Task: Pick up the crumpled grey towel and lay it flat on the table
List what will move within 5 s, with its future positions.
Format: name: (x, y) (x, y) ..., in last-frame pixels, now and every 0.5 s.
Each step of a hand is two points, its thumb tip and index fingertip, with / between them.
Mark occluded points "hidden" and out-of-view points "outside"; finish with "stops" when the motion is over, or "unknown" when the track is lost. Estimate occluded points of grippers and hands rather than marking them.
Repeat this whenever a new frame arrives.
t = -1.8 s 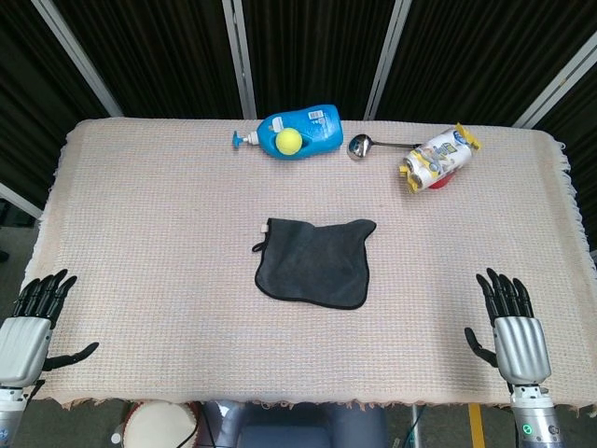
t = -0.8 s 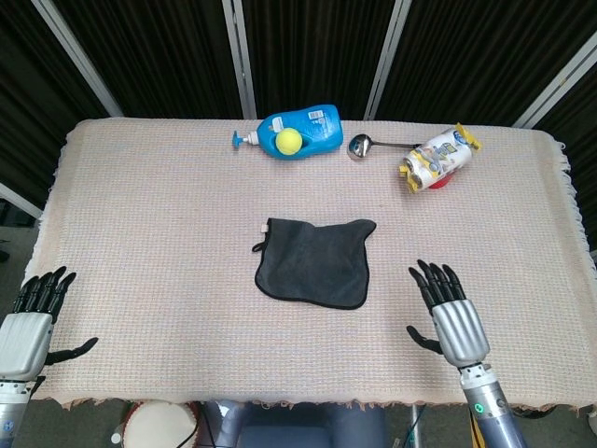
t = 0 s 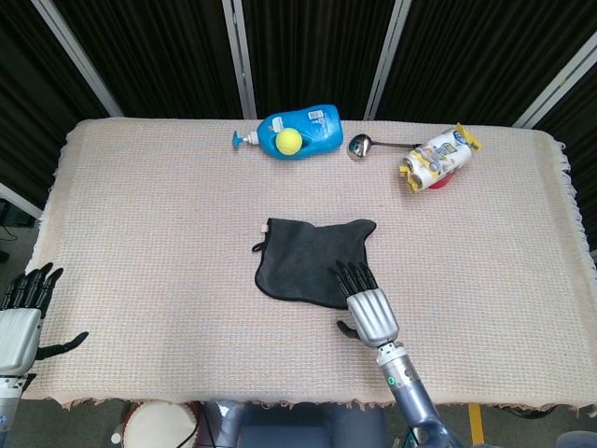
grey towel with red underside: (314, 262) (314, 262) (314, 262) (314, 261) (314, 261) (313, 260) (312, 258) (310, 252) (308, 245) stops
left robot hand: (88, 333)/(63, 269) (86, 332)/(60, 268) (88, 332)/(63, 268) (90, 333)/(65, 269) (91, 333)/(67, 269) (93, 334)/(70, 270) (96, 334)/(74, 271) (106, 329)/(83, 266) (123, 318)/(100, 256) (172, 298)/(154, 236) (210, 293)/(195, 231)
right robot hand: (339, 323)/(330, 269) (338, 318)/(330, 266) (339, 309)/(332, 260) (343, 303)/(337, 258) (345, 300)/(340, 265) (342, 296)/(342, 276) (336, 286)/(335, 270) (329, 263)/(328, 247) (326, 235)/(325, 217) (313, 226)/(310, 207) (306, 224)/(304, 204)

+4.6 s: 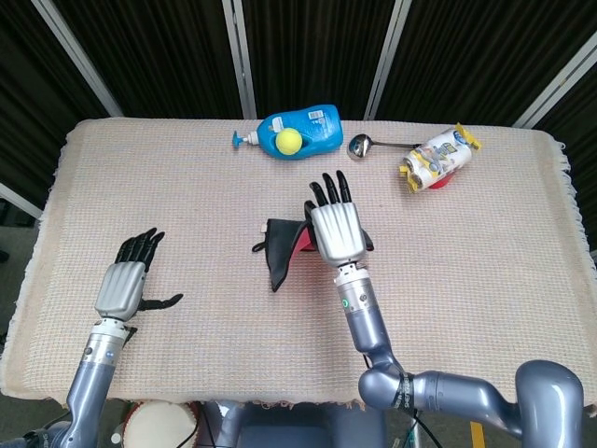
left robot hand: (182, 295)/(164, 232) (217, 292)/(202, 231) (245, 290)/(232, 229) (262, 288)/(250, 228) (277, 291)/(267, 231) (287, 293)/(279, 234) (273, 276)/(264, 222) (257, 261)/(250, 224) (256, 256)/(248, 250) (253, 248)/(246, 243) (245, 229)/(239, 225)
right robot hand: (311, 225)/(308, 205) (305, 224)/(303, 204) (302, 223)/(299, 203) (301, 224)/(298, 204) (298, 226)/(294, 206) (297, 227)/(293, 208) (304, 226)/(301, 207) (310, 224)/(308, 205) (315, 223)/(313, 204) (317, 226)/(315, 207) (324, 225)/(323, 207)

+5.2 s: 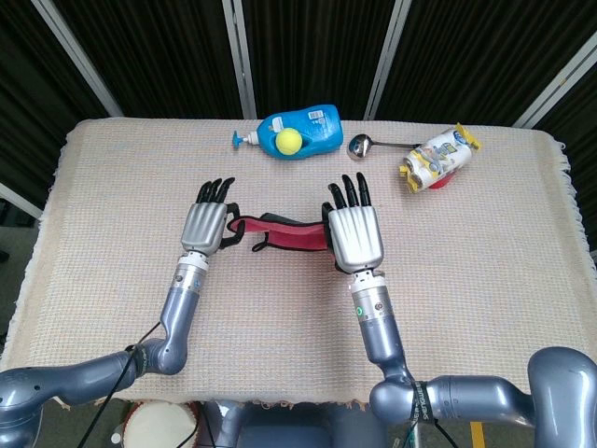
grey towel with red underside: (298, 234) (301, 230) (304, 216) (306, 190) (313, 184) (319, 208) (318, 244) (314, 265) (314, 273) (312, 280) (312, 285)
left robot hand: (243, 221)/(236, 218) (248, 203)/(242, 200) (264, 187)/(258, 182) (272, 174)/(268, 168) (284, 167)/(279, 161) (289, 211)/(286, 202) (282, 270)/(279, 259) (271, 302)/(269, 289) (265, 320)/(262, 307) (265, 330)/(261, 317) (267, 336)/(264, 324)
right robot hand: (327, 225)/(326, 207) (336, 221)/(335, 203) (342, 190)/(342, 174) (344, 164)/(345, 147) (347, 158)/(348, 141) (353, 201)/(353, 184) (357, 253)/(356, 237) (363, 281)/(363, 265) (375, 297)/(375, 281) (376, 311)/(375, 295) (369, 320)/(368, 304)

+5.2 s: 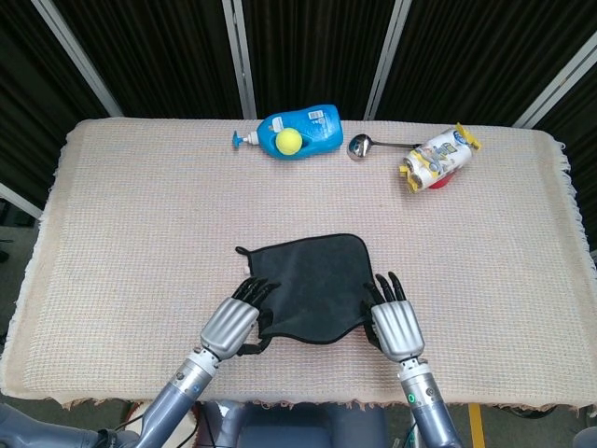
grey towel with red underside: (312, 287) (312, 293) (313, 298) stops
left robot hand: (269, 339)/(265, 327) (271, 346)/(270, 334) (272, 355)/(278, 330) (271, 371)/(285, 315) (255, 365)/(268, 303) (234, 350)/(249, 296) (227, 318)/(250, 289) (236, 303)/(259, 275) (241, 300)/(265, 272) (239, 300)/(261, 274) (229, 298)/(252, 270)
right robot hand: (367, 324)/(365, 308) (364, 334)/(361, 316) (362, 343)/(356, 312) (363, 349)/(352, 300) (374, 337)/(364, 286) (385, 324)/(378, 272) (393, 318)/(389, 267) (398, 310)/(396, 259) (402, 306)/(401, 255) stops

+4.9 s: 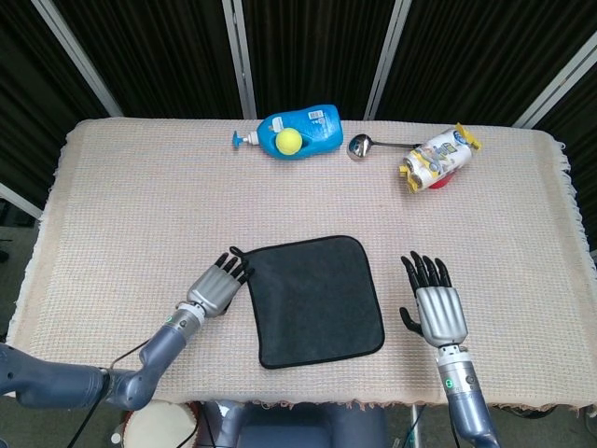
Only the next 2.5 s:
left robot hand: (230, 299)/(253, 271) (225, 296)/(247, 267) (226, 293)/(246, 262) (211, 297)/(222, 253) (182, 308)/(173, 246) (117, 338)/(95, 273)
right robot hand: (402, 308)/(402, 257) (401, 308)/(402, 257) (400, 308)/(401, 257) (406, 314)/(406, 262) (418, 324)/(420, 272) (452, 337)/(461, 283)

